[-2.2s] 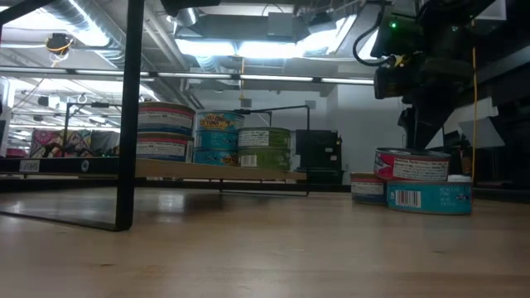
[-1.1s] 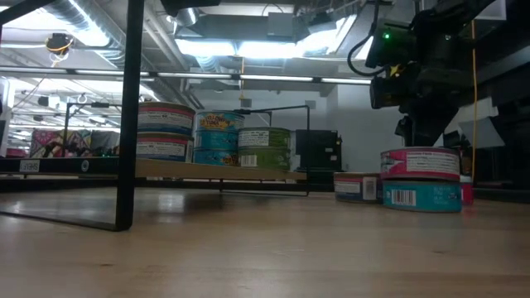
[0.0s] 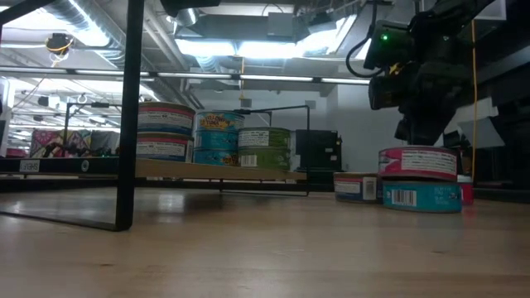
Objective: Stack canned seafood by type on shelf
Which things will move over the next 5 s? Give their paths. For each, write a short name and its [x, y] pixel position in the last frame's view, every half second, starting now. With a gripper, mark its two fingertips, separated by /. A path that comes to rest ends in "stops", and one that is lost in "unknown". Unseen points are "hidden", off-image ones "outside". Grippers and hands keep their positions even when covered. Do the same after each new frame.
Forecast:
robot's left gripper: [221, 1]/outside [221, 1]/outside [221, 1]/outside [221, 1]/outside [235, 6]/outside [308, 6]/outside [379, 37]/[386, 37] [417, 95]/[413, 122] [414, 126]/[407, 157] [413, 157]/[402, 193] [412, 143]/[403, 179]
robot's right gripper: [418, 160]/[416, 163] [414, 160]/[414, 160] [409, 152]/[409, 152] [404, 145]/[404, 145] stops

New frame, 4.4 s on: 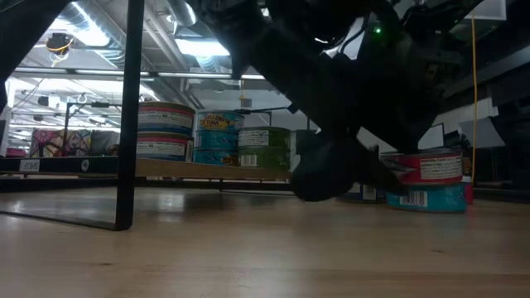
pink albacore tuna can: [421, 168] [423, 166] [425, 164] [429, 158] [432, 150] [433, 148] [428, 132] [395, 97] [355, 59] [315, 77] [275, 94]
robot's left gripper: [415, 155]/[403, 191] [413, 143]/[404, 179] [410, 136]/[402, 173] [421, 112]/[417, 150] [416, 119]/[413, 150] [416, 124]/[414, 144] [412, 104]/[411, 125] [396, 76]/[397, 95] [341, 40]/[341, 55] [273, 61]/[268, 74] [244, 79]/[235, 91]
robot's right gripper: [404, 144]/[404, 144] [405, 144]/[405, 144] [412, 146]/[412, 146] [417, 147]/[417, 147] [418, 148]/[418, 148] [418, 146]/[416, 150] [413, 138]/[410, 145] [409, 115]/[406, 123] [399, 113]/[397, 120] [374, 98]/[372, 106] [333, 62]/[330, 73]

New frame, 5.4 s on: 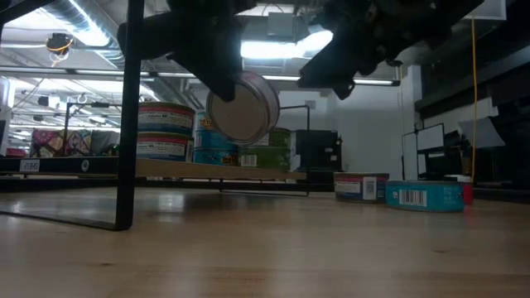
pink albacore tuna can: [243, 108] [242, 114] [242, 118] [242, 118] [241, 120] [238, 123] [231, 126] [216, 133] [215, 140] [215, 151] [215, 151]
robot's left gripper: [240, 88]/[229, 98] [240, 96]/[231, 106] [239, 99]/[229, 109] [239, 99]/[230, 109] [239, 100]/[229, 110] [237, 103]/[226, 112] [237, 104]/[225, 113] [235, 112]/[214, 121] stops
robot's right gripper: [301, 67]/[298, 77] [285, 83]/[282, 92] [282, 105]/[282, 112] [269, 107]/[268, 116] [256, 126]/[258, 132] [255, 126]/[258, 131] [255, 126]/[258, 131] [254, 125]/[257, 130] [254, 126]/[258, 131] [254, 125]/[257, 130] [259, 125]/[261, 130]

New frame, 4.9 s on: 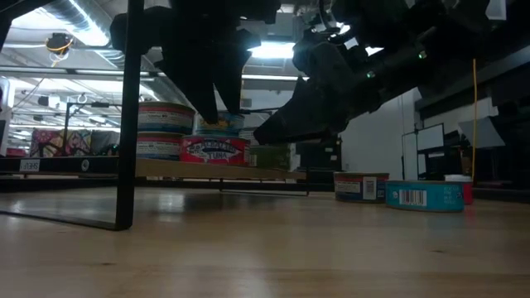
robot's left gripper: [235, 114]/[214, 122] [264, 81]/[251, 86] [266, 19]/[259, 12] outside outside outside outside outside outside outside outside
robot's right gripper: [256, 125]/[259, 131] [268, 114]/[270, 120] [284, 100]/[284, 105] [290, 88]/[287, 96] [320, 25]/[305, 45] [312, 1]/[294, 30] outside [295, 3]/[267, 19] [296, 12]/[267, 27] stops

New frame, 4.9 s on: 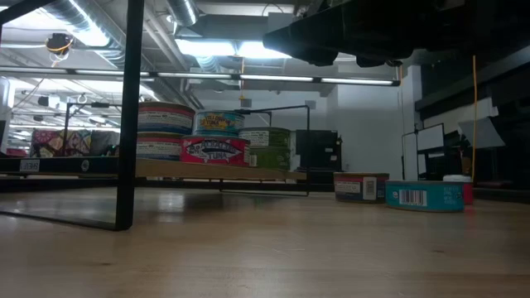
blue Wild Planet can with pink stripe: hidden hidden hidden [2, 200] [33, 212] [129, 209] [216, 199] [272, 190] [283, 182] [294, 175] [303, 170]
robot's left gripper: outside outside outside outside outside [190, 143]/[191, 143] [307, 140]/[307, 140] [325, 147]/[325, 147] [332, 148]/[332, 148] [336, 145]/[336, 145] [347, 112]/[347, 112]
robot's right gripper: [296, 12]/[267, 27] [296, 12]/[267, 27] [296, 12]/[267, 27] [297, 14]/[268, 29] [319, 77]/[281, 66] [366, 101]/[306, 72] [381, 132]/[319, 95] [392, 150]/[328, 112] [367, 160]/[314, 123] [383, 170]/[327, 132] [377, 167]/[326, 126]

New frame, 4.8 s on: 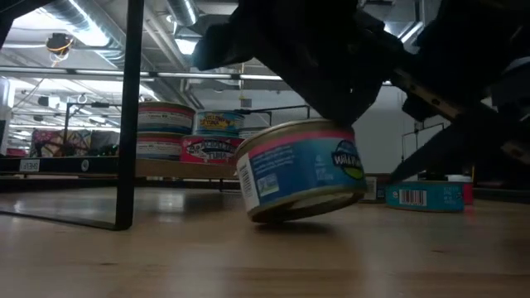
blue Wild Planet can with pink stripe: [301, 171] [306, 168] [311, 166] [312, 166] [312, 172] [309, 199] [309, 199] [311, 199] [312, 197] [308, 196] [291, 195]
robot's left gripper: [343, 117]/[343, 117] [349, 110]/[349, 110] [350, 111]/[350, 111] [352, 112]/[352, 112] [351, 112]/[351, 112] [351, 113]/[351, 113] [329, 121]/[361, 105] [284, 163]/[305, 163] [296, 172]/[302, 179] [299, 172]/[300, 176] [305, 171]/[305, 171]
robot's right gripper: [382, 167]/[330, 124] [380, 169]/[329, 130] [390, 180]/[337, 144] [390, 178]/[336, 145] [393, 179]/[338, 146] [394, 179]/[339, 146] [386, 178]/[335, 145] [386, 178]/[335, 145] [384, 177]/[333, 144] [365, 173]/[324, 140] [371, 174]/[328, 142]

